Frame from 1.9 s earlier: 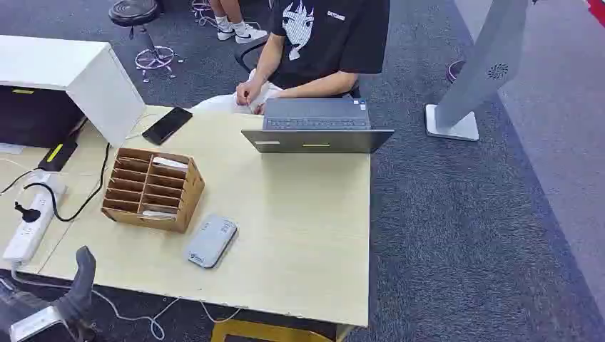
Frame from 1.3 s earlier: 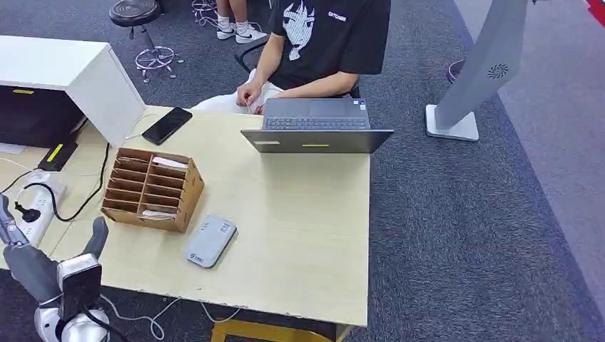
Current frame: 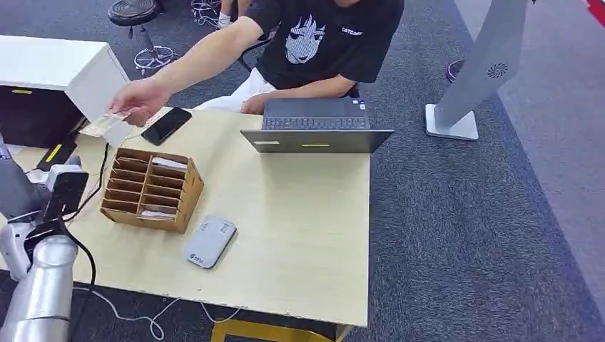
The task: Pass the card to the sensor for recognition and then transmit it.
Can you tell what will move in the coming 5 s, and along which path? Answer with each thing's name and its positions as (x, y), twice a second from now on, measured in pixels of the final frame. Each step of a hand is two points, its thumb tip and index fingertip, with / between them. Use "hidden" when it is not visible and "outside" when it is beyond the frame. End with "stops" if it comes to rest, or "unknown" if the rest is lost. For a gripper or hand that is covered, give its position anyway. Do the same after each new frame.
pale ID card: (104, 124) (54, 117) (55, 134) (51, 142) (40, 136) (43, 136) (92, 135) (160, 153) (183, 181) (182, 206) (181, 231)
grey robot hand: (75, 159)/(0, 135) (43, 147)/(0, 128) (44, 151)/(0, 128) (42, 150)/(6, 129) (35, 144)/(22, 133) (39, 143)/(32, 134) (89, 140)/(85, 131) (156, 157)/(157, 148) (180, 184)/(182, 175) (180, 210)/(181, 200) (180, 235)/(181, 226)
human hand on the left: (111, 111)/(115, 120) (65, 104)/(76, 110) (58, 122)/(70, 126) (51, 132)/(64, 135) (43, 127)/(58, 133) outside outside outside outside outside (225, 67)/(217, 66)
human hand on the right: (248, 101)/(242, 110) (245, 102)/(239, 110) (243, 102)/(238, 110) (242, 102)/(237, 110) (242, 102)/(237, 110) (242, 101)/(237, 110) (240, 98)/(235, 108) (241, 92)/(236, 102) (240, 88)/(236, 98) (236, 85)/(233, 96) (232, 82)/(230, 94)

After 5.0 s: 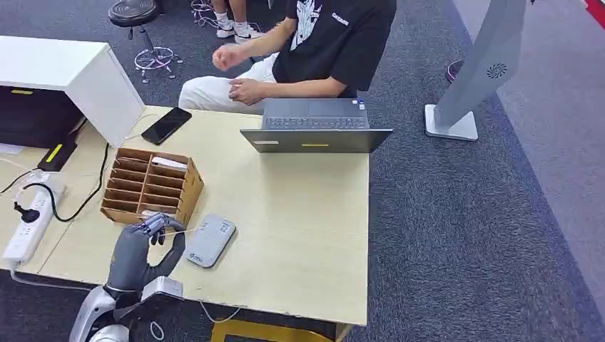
pale ID card: (181, 231) (172, 230) (162, 228) (163, 226) (179, 226) (196, 225) (191, 228) (186, 231) (186, 233) (202, 228) (183, 212)
grey robot hand: (180, 235)/(181, 226) (169, 233)/(169, 224) (158, 232)/(157, 223) (158, 230)/(158, 221) (175, 229)/(176, 220) (193, 228)/(194, 218) (186, 231)/(187, 222) (180, 234)/(180, 225) (178, 236)/(178, 227) (196, 232)/(197, 223) (179, 216)/(180, 206)
human hand on the left: (225, 67)/(217, 66) (228, 75)/(220, 76) (230, 84)/(223, 86) (232, 89)/(225, 93) stops

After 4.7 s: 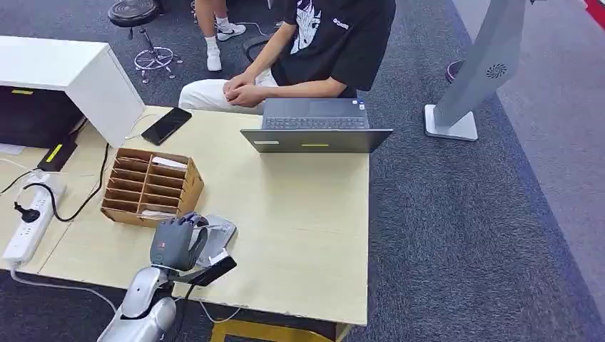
pale ID card: (208, 227) (167, 202) (125, 176) (84, 151) (60, 124) (34, 95) (44, 68) (185, 82) (207, 85) (229, 89) (234, 93)
gold patterned card: (158, 215) (155, 220) (153, 225) (150, 231) (148, 241) (146, 249) stops
grey robot hand: (203, 231)/(204, 221) (163, 206)/(164, 196) (122, 181)/(123, 171) (81, 156)/(82, 146) (57, 131)/(55, 120) (31, 104)/(27, 93) (10, 81)/(2, 72) (33, 112)/(8, 98) (57, 179)/(9, 152) (81, 247)/(10, 206) (94, 279)/(25, 233)
human hand on the left: (233, 89)/(226, 94) (227, 84)/(219, 89) (222, 80)/(212, 85) (216, 76)/(205, 81) (148, 94)/(117, 89) (87, 103)/(42, 89) (85, 77)/(52, 65) (182, 75)/(175, 78) (203, 79)/(196, 85) (224, 84)/(217, 93) (201, 132)/(194, 144)

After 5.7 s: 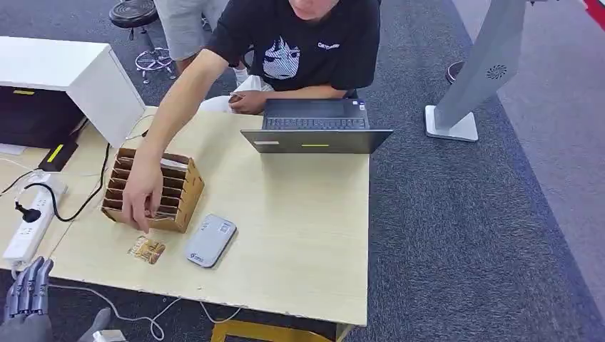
pale ID card: (235, 98) (239, 95) (237, 94) (237, 97) (237, 99) (237, 102) (237, 91) (236, 80) (235, 71) (232, 68) (233, 73)
grey robot hand: (107, 310)/(49, 261) (102, 317)/(47, 267) (95, 317)/(56, 260) (80, 291)/(54, 232) (65, 265)/(52, 204) (50, 239)/(50, 176) (73, 237)/(70, 176) (95, 234)/(90, 176) (114, 232)/(106, 176) (117, 229)/(108, 172) (128, 224)/(121, 169)
human hand on the left: (153, 214)/(147, 231) (239, 95)/(237, 106) (235, 89)/(233, 96) (218, 97)/(213, 105) (200, 106)/(194, 113) (182, 114)/(175, 122) (201, 99)/(191, 105) (220, 84)/(207, 88) (235, 71)/(220, 73) (232, 67)/(216, 70) (233, 72)/(218, 76)
human hand on the right: (233, 94)/(230, 102) (238, 91)/(233, 100) (234, 91)/(229, 98) (234, 93)/(229, 101) (234, 94)/(229, 103) (234, 96)/(230, 106) (231, 89)/(227, 98) (227, 81)/(224, 90) (223, 74)/(220, 82) (217, 71)/(214, 79) (219, 77)/(218, 87)

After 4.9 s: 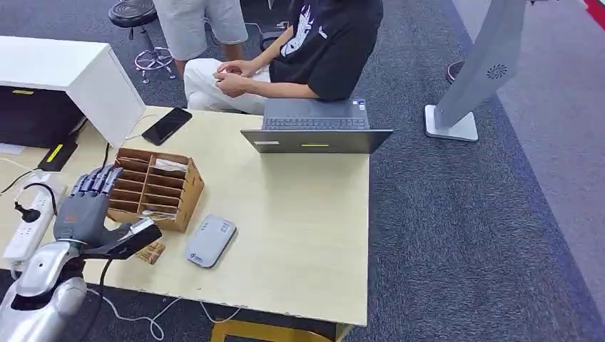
gold key card: (156, 214) (156, 214) (156, 214) (156, 214) (156, 214) (156, 214) (156, 214) (156, 210) (155, 205) (154, 204) (136, 180)
grey robot hand: (128, 225)/(120, 169) (131, 223)/(123, 167) (136, 223)/(127, 168) (141, 223)/(130, 169) (143, 225)/(134, 174) (148, 221)/(141, 172) (156, 219)/(152, 169) (154, 214)/(150, 180) (152, 208)/(149, 191) (148, 205)/(146, 193) (126, 181)/(121, 169)
human hand on the left: (233, 70)/(216, 73) (235, 81)/(224, 88) (244, 89)/(234, 97) (253, 97)/(245, 106) stops
human hand on the right: (217, 75)/(216, 84) (227, 88)/(225, 98) (239, 94)/(236, 104) (251, 101)/(247, 111) stops

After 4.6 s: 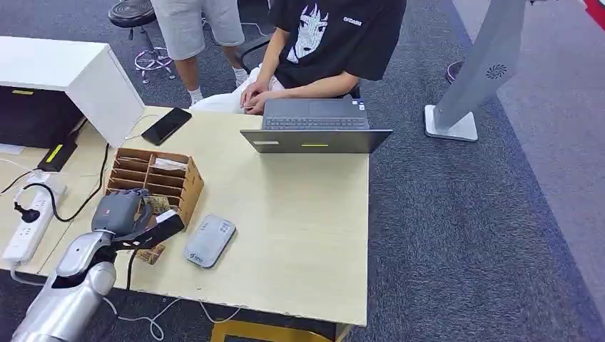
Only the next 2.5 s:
gold key card: (153, 204) (131, 174) (64, 128) (20, 108) (18, 119) (22, 122)
grey robot hand: (147, 204)/(146, 193) (121, 175)/(115, 163) (49, 133)/(46, 122) (5, 113)/(2, 102) (6, 123)/(3, 112) (10, 126)/(7, 113)
human hand on the left: (253, 97)/(245, 106) (253, 97)/(245, 106) (200, 80)/(191, 88) (143, 77)/(137, 86) (81, 97)/(82, 116) (42, 111)/(50, 139)
human hand on the right: (251, 101)/(247, 111) (250, 101)/(246, 111) (245, 99)/(245, 109) (241, 99)/(242, 108) (238, 101)/(239, 110) (236, 103)/(236, 111)

